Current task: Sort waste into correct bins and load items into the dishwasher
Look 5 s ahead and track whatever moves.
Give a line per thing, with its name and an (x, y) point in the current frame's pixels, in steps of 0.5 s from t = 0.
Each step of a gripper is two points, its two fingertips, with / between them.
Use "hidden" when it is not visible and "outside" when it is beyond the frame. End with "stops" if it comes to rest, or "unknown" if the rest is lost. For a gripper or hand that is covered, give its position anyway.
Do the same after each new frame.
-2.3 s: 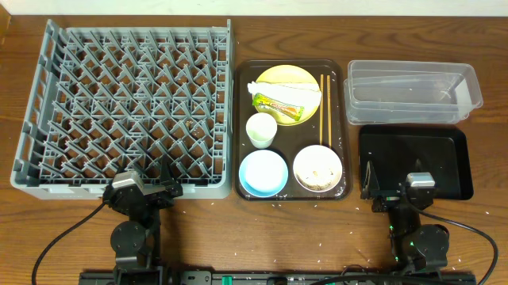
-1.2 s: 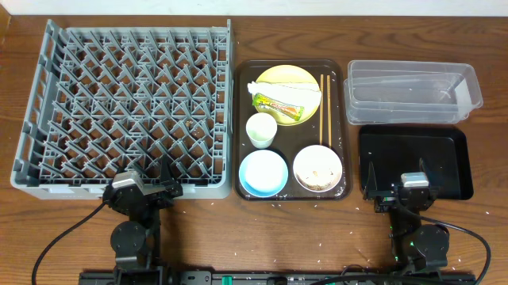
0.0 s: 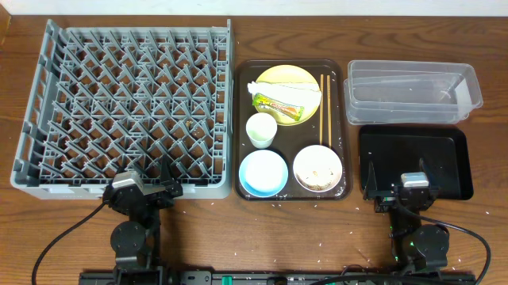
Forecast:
green and orange snack wrapper: (278, 107) (278, 107) (278, 107) (278, 107) (278, 107) (278, 107) (278, 107) (278, 107) (280, 103) (283, 100) (285, 89)
white paper napkin: (286, 93) (286, 93) (286, 93) (286, 93) (286, 93) (286, 93) (286, 93) (286, 93) (287, 91) (288, 89) (290, 78)
robot's right gripper: (372, 162)/(419, 160) (372, 162)/(419, 160) (373, 161)/(420, 159) (370, 159)/(417, 153) (360, 129)/(409, 111) (326, 62)/(362, 35) (283, 60)/(308, 33) (277, 77)/(297, 49) (277, 105)/(293, 82) (287, 98)/(288, 98) (288, 96)/(288, 96)

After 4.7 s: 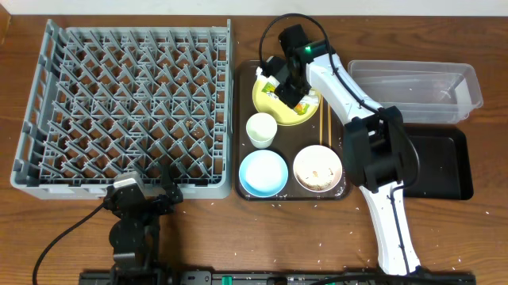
green and orange snack wrapper: (284, 98) (285, 82) (371, 61) (403, 74) (402, 85) (398, 87) stops
white paper napkin: (288, 88) (291, 71) (378, 67) (407, 84) (404, 100) (399, 104) stops
robot's right gripper: (288, 98)/(288, 98) (288, 84)/(288, 84) (377, 45)/(377, 45) (421, 84)/(421, 84) (415, 80)/(416, 91) (410, 46)/(431, 78) (385, 34)/(425, 47) (319, 78)/(357, 75) (302, 114)/(336, 110) (291, 161)/(307, 160) (293, 167)/(301, 167)

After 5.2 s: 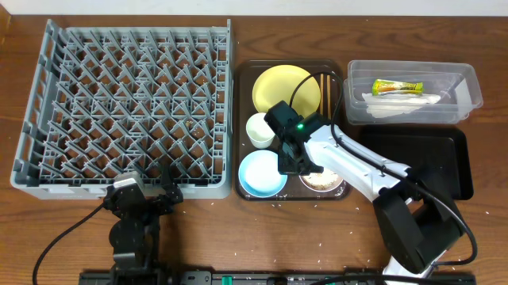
pale pink bowl: (321, 168) (344, 151) (365, 145) (389, 140) (398, 139) (402, 139) (386, 134) (356, 125) (334, 135) (324, 161) (318, 168)
rice and food scraps: (321, 172) (344, 155) (368, 154) (391, 163) (397, 165) stops
robot's right gripper: (298, 168)/(298, 168) (321, 146)/(321, 146) (355, 140)/(355, 140) (390, 139)/(390, 139) (413, 131)/(413, 131) (418, 128)/(418, 128) (420, 127)/(420, 127) (406, 118)/(406, 118) (305, 141)/(305, 141) (299, 166)/(299, 166) (290, 172)/(296, 172)

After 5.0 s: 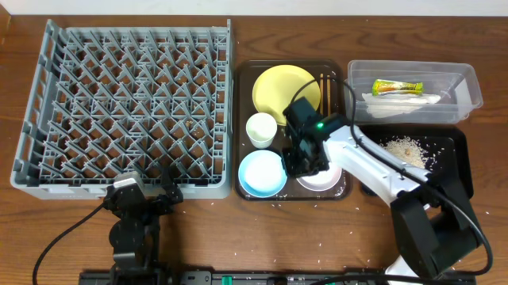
white cup: (261, 130) (262, 130) (267, 128) (277, 117) (285, 113) (281, 111) (262, 112) (239, 122) (233, 129) stops
robot's left gripper: (127, 173)/(168, 164) (127, 173)/(168, 164) (127, 173)/(168, 164) (139, 163)/(179, 158) (203, 153)/(220, 137) (220, 139)/(227, 123) (231, 135)/(231, 122) (233, 139)/(231, 125) stops
robot's right gripper: (290, 172)/(296, 172) (272, 117)/(287, 117) (276, 130)/(276, 130) (298, 109)/(298, 109) (297, 115)/(297, 115) (291, 108)/(291, 108) (272, 109)/(272, 109) (239, 119)/(239, 119) (238, 124)/(238, 124) (236, 134)/(236, 134) (234, 136)/(241, 135)

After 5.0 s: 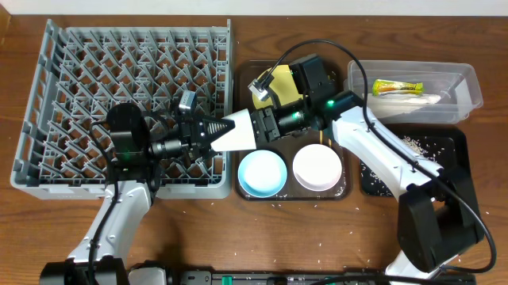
white cup: (233, 131) (226, 121) (219, 110) (211, 99) (172, 64) (189, 134) (204, 167) stops
robot's left gripper: (232, 137)/(232, 128) (231, 131)/(230, 122) (227, 125)/(228, 116) (207, 105)/(207, 95) (161, 71)/(164, 52) (176, 144)/(201, 134) (191, 167)/(215, 160) (186, 172)/(219, 164) (223, 102)/(259, 96) (259, 133)/(292, 132) (295, 154)/(321, 158)
robot's right gripper: (234, 136)/(241, 135) (274, 118)/(286, 121) (275, 124)/(290, 125) (272, 124)/(288, 124) (273, 124)/(289, 124) (274, 124)/(291, 124) (274, 125)/(291, 124) (277, 119)/(297, 118) (335, 93)/(372, 95) (338, 94)/(374, 97) (348, 94)/(379, 97)

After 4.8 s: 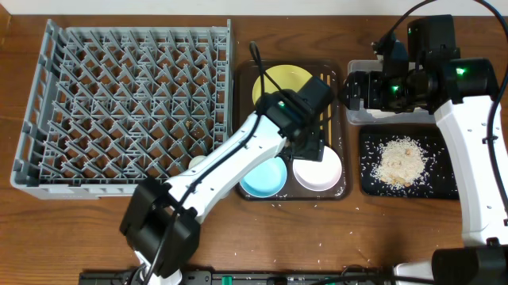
pale pink bowl: (317, 167) (317, 167) (321, 166) (313, 163) (307, 161) (307, 161) (297, 153) (247, 115) (196, 77) (148, 50) (156, 62)
robot's left gripper: (288, 147)/(318, 150) (298, 158)/(315, 161) (303, 165)/(305, 165) (222, 99)/(223, 99) (254, 126)/(268, 127) (287, 150)/(299, 151) (292, 157)/(297, 158) (297, 153)/(298, 153) (213, 99)/(214, 99) (138, 56)/(139, 55) (148, 64)/(149, 64)
robot's right gripper: (340, 95)/(375, 98) (401, 86)/(433, 96) (400, 89)/(441, 103) stops

